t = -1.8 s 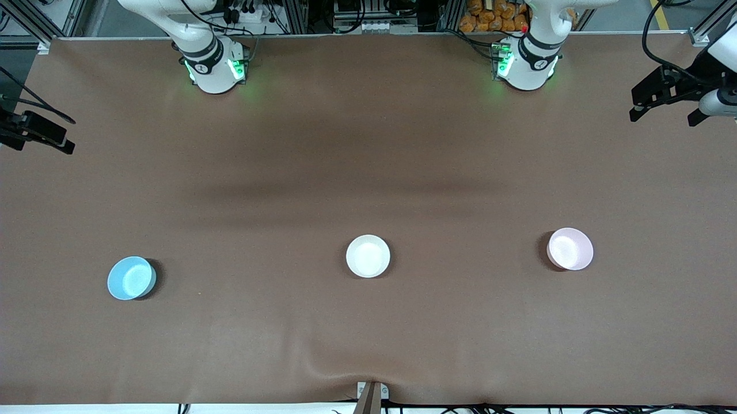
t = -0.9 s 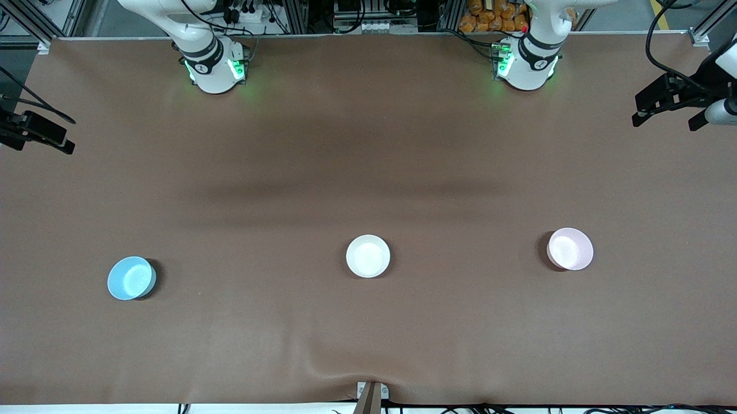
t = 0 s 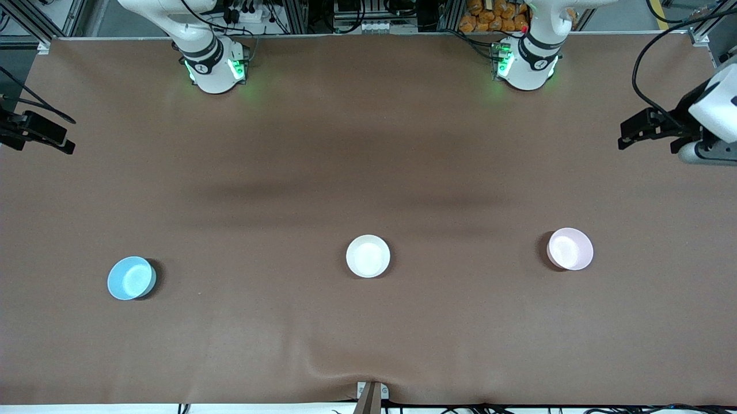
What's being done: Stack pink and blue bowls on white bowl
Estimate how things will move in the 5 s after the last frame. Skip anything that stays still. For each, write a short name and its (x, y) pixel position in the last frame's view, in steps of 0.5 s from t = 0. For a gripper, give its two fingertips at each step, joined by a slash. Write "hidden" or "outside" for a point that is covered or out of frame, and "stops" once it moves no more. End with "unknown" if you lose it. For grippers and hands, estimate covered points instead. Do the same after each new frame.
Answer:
pink bowl: (570, 248) (570, 248) (570, 248) (570, 248) (570, 248) (570, 248) (570, 253) (550, 254) (508, 252) (435, 244) (386, 243)
robot's left gripper: (621, 146)/(670, 149) (623, 190)/(668, 190) (612, 222)/(651, 224) (600, 245)/(632, 247) (589, 251)/(608, 252) (582, 256)/(598, 257) (590, 258)/(591, 258) (576, 256)/(577, 256) (534, 257)/(535, 257) (456, 242)/(457, 242) (404, 242)/(405, 242)
robot's right gripper: (25, 146)/(71, 149) (25, 146)/(71, 149) (25, 146)/(71, 149) (31, 146)/(77, 149) (45, 150)/(90, 151) (46, 135)/(91, 138) (3, 84)/(52, 85) (9, 60)/(59, 58) (55, 137)/(99, 137) (44, 157)/(84, 162) (63, 207)/(98, 211)

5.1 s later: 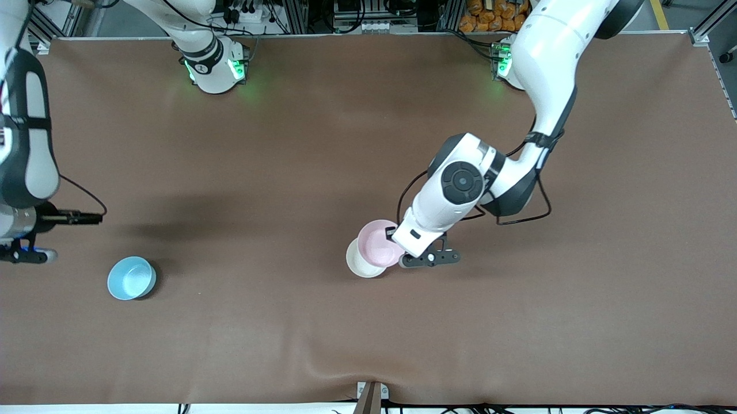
pink bowl: (381, 243) (368, 252) stops
blue bowl: (131, 278) (131, 278) (131, 278) (133, 276) (135, 272) (139, 266) (167, 259) (224, 260) (291, 264) (333, 263) (353, 255)
robot's left gripper: (402, 242)/(403, 242) (386, 250)/(387, 250) (384, 253)/(385, 253) (385, 253)/(386, 253) (385, 254)/(386, 254) (378, 256)/(392, 255) (373, 256)/(406, 253) (429, 257)/(467, 252) (505, 238)/(550, 232) (586, 213)/(637, 211) (637, 147)/(693, 146)
robot's right gripper: (64, 214)/(99, 217) (81, 255)/(113, 253) (92, 271)/(123, 269) (107, 273)/(131, 272) (119, 274)/(121, 273) (121, 269)/(122, 269) (144, 257)/(145, 257) (205, 259)/(206, 259) (283, 259)/(284, 260) (320, 254)/(321, 254) (343, 242)/(344, 243)

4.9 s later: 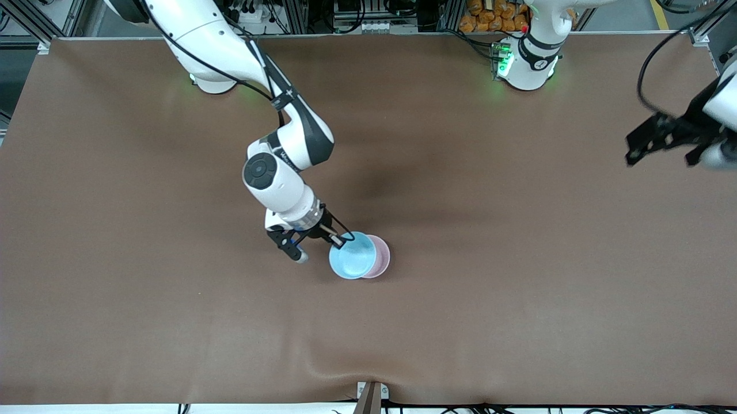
robot's left gripper: (629, 163)/(684, 162) (653, 93)/(710, 94) (645, 112)/(701, 113) (642, 127)/(697, 129) (656, 132)/(708, 132) (656, 136)/(709, 136) stops
robot's right gripper: (339, 244)/(340, 245) (345, 243)/(346, 244) (346, 247)/(347, 247) (348, 246)/(349, 246) (345, 244)/(351, 248) (313, 246)/(337, 263) (219, 237)/(252, 250) (131, 207)/(168, 211) (67, 165)/(106, 163) (47, 154)/(91, 152) unknown

